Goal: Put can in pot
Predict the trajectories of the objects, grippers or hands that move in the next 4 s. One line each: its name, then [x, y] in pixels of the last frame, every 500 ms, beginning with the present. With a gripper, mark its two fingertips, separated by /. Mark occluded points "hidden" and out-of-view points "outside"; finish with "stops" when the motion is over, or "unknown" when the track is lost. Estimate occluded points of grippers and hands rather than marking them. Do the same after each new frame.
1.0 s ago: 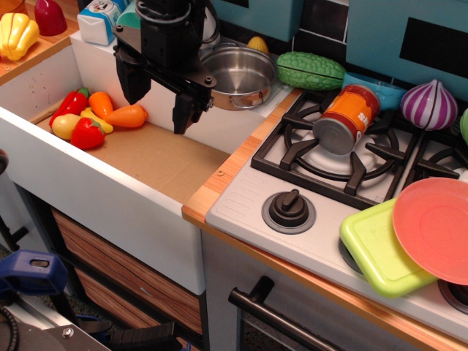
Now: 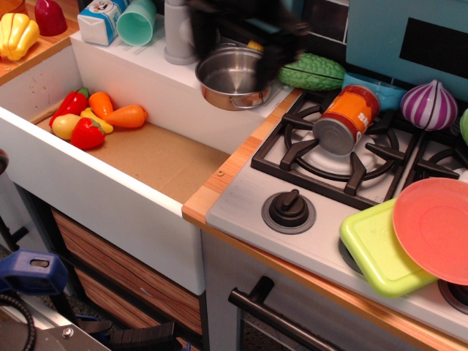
orange can: [347, 119] [347, 119] [347, 119] [346, 119] [345, 118] [314, 94] [259, 53] [233, 52] [233, 72]
black robot gripper: [203, 59]/[259, 88] [303, 49]/[358, 79] [337, 80]/[388, 110] [331, 97]/[380, 127] [320, 113]/[366, 141] [293, 91]/[333, 117] [242, 53]/[274, 80] [222, 46]/[247, 70] [224, 56]/[246, 79]

